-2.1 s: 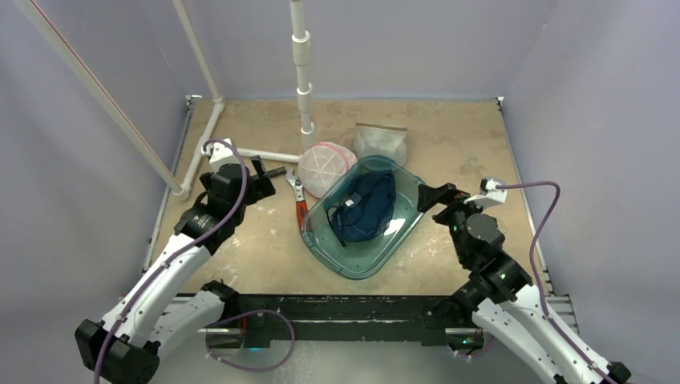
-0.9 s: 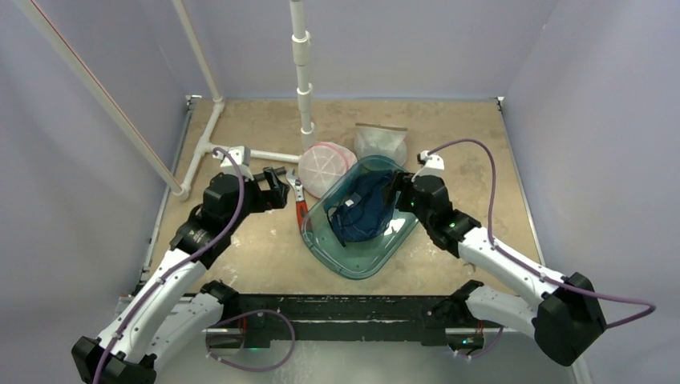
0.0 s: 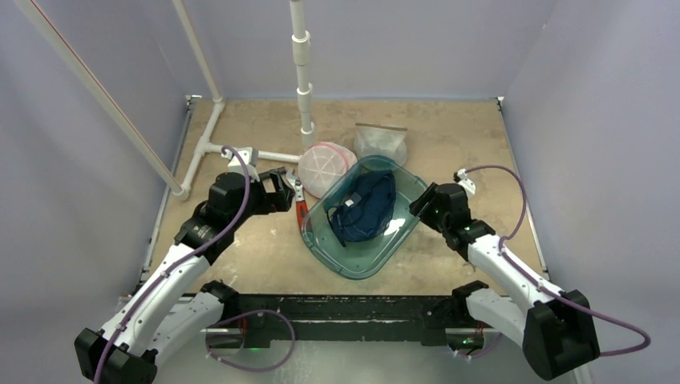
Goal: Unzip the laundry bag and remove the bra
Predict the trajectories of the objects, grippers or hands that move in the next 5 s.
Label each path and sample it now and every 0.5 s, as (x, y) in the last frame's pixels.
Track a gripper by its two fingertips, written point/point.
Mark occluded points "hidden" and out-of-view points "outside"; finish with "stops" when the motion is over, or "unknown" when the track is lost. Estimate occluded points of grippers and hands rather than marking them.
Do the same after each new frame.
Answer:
teal plastic tub: (363, 217) (370, 224) (412, 190) (442, 174) (449, 157) (452, 150) stops
dark blue bra: (363, 208) (365, 214) (396, 195) (424, 177) (433, 160) (436, 152) stops
pink-trimmed mesh laundry bag: (327, 170) (327, 171) (327, 171) (327, 171) (327, 171) (327, 171) (327, 171) (327, 171) (339, 200) (350, 229) (362, 254)
robot's left gripper: (263, 192)/(294, 191) (265, 191)/(295, 190) (266, 191)/(296, 190) (270, 193)/(299, 192) (271, 194)/(300, 194) (267, 193)/(296, 192) (252, 192)/(284, 186) (253, 193)/(284, 188) (254, 194)/(286, 189) (260, 197)/(289, 194) (295, 231)/(313, 228)
robot's right gripper: (411, 204)/(425, 214) (421, 204)/(423, 206) (462, 180)/(465, 182) (495, 171)/(497, 174) (501, 143)/(507, 148) (499, 113)/(514, 129) (366, 143)/(384, 144) (339, 171)/(353, 170) (345, 169)/(345, 169) (366, 189)/(366, 189) (373, 239)/(381, 238)

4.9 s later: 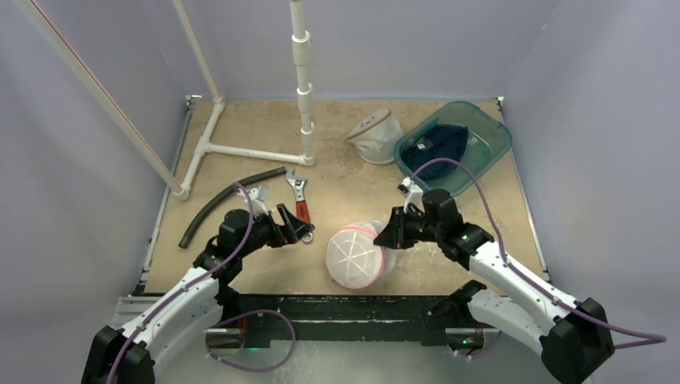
pink-trimmed mesh laundry bag: (360, 255) (368, 253) (371, 253) (371, 253) (370, 250) (336, 225) (321, 212) (333, 201) (328, 214) stops
robot's left gripper: (293, 229)/(313, 226) (307, 238)/(323, 238) (326, 254)/(343, 260) (342, 248)/(350, 254) (350, 248)/(350, 248) (317, 207)/(318, 206) (326, 186)/(326, 185) (324, 209)/(324, 209) (320, 213)/(320, 213) (317, 210)/(318, 210) (318, 206)/(319, 205)
robot's right gripper: (374, 240)/(377, 240) (382, 233)/(398, 233) (382, 241)/(396, 243) (381, 247)/(393, 247) (382, 238)/(395, 238) (380, 208)/(394, 204) (357, 221)/(372, 213) (360, 223)/(376, 214) (349, 239)/(361, 231) (350, 239)/(366, 229) (350, 233)/(360, 227)

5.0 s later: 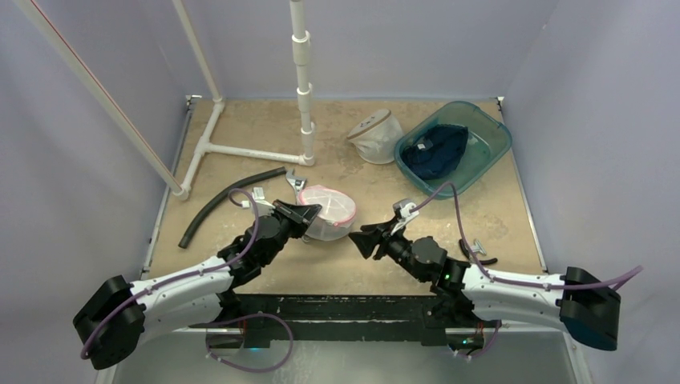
pink-trimmed mesh laundry bag: (326, 213) (326, 213) (326, 213) (326, 213) (326, 213) (326, 215) (331, 215) (341, 215) (352, 216) (351, 214) (349, 210)
robot's left gripper: (318, 206)/(319, 205) (319, 205)/(320, 204) (319, 205)/(320, 204) (318, 206)/(319, 205) (319, 206)/(319, 205) (318, 206)/(319, 205) (319, 210)/(320, 210) (326, 214)/(341, 203) (341, 228)/(357, 216) (355, 219)/(363, 211) (348, 208)/(349, 207)
robot's right gripper: (350, 233)/(360, 227) (339, 234)/(349, 228) (332, 232)/(341, 227) (332, 229)/(339, 226) (334, 225)/(335, 225) (340, 222)/(340, 222) (355, 219)/(355, 219) (371, 215)/(371, 215) (373, 219)/(373, 219) stops

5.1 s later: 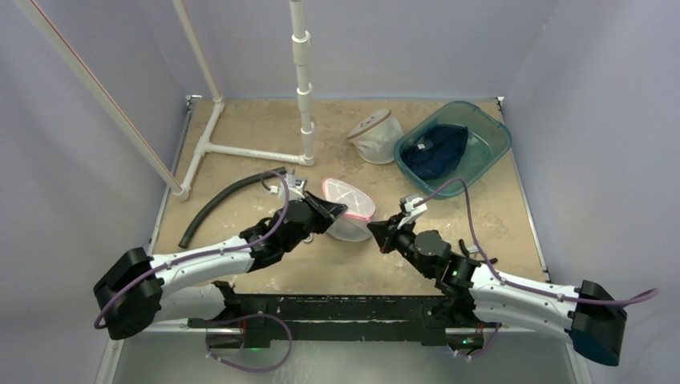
pink-trimmed mesh laundry bag: (348, 210) (339, 209) (333, 210) (331, 212) (331, 212) (330, 213) (330, 213) (330, 215) (327, 218) stops
robot's left gripper: (343, 206)/(344, 205) (325, 211)/(326, 210) (326, 213)/(326, 212) (325, 215)/(325, 215) (325, 216)/(325, 215) (324, 215)/(325, 215) (324, 215)/(325, 214) (324, 215)/(325, 215) (312, 223)/(326, 212) (299, 216)/(314, 202) (305, 244)/(321, 230)
robot's right gripper: (369, 223)/(369, 223) (364, 226)/(364, 225) (346, 236)/(355, 229) (343, 232)/(352, 225) (343, 230)/(347, 226) (343, 228)/(350, 224) (342, 232)/(348, 227) (344, 228)/(344, 228) (348, 221)/(348, 221) (346, 222)/(359, 215) (352, 211)/(365, 211)

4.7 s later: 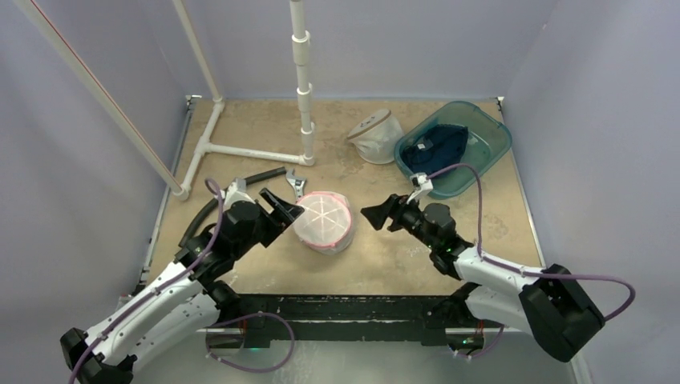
pink-trimmed mesh laundry bag: (324, 222) (324, 222) (324, 222) (331, 223) (339, 225) stops
robot's left gripper: (285, 224)/(302, 209) (319, 252)/(335, 239) (316, 245)/(331, 231) (318, 243)/(331, 230) (320, 246)/(332, 234) (330, 234)/(331, 233) (332, 223)/(332, 222) stops
robot's right gripper: (361, 210)/(377, 206) (348, 209)/(359, 210) (343, 206)/(349, 208) (352, 210)/(352, 210) (366, 223)/(366, 223) (368, 221)/(373, 225) (351, 230)/(361, 222) (346, 236)/(355, 231) (342, 240)/(349, 236) stops

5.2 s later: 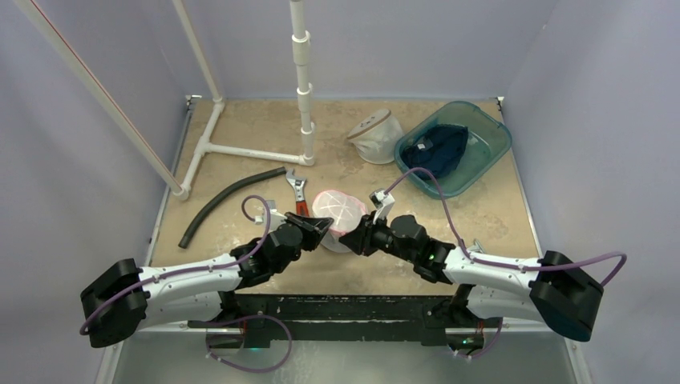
pink-trimmed mesh laundry bag: (339, 222) (340, 222) (340, 222) (340, 221) (343, 223) (345, 221) (336, 219) (320, 217) stops
robot's left gripper: (331, 220)/(331, 218) (331, 219)/(332, 218) (331, 218)/(332, 217) (326, 218)/(326, 217) (317, 244)/(333, 229) (349, 238)/(365, 223) (353, 220)/(354, 219) (314, 216)/(315, 215) (315, 221)/(316, 220) stops
robot's right gripper: (340, 238)/(343, 236) (343, 236)/(343, 236) (352, 233)/(352, 233) (370, 227)/(370, 227) (373, 223)/(373, 223) (373, 224)/(373, 224) (371, 229)/(371, 229) (365, 231)/(365, 231) (347, 236)/(354, 230) (334, 239)/(342, 231) (332, 236)/(337, 230)

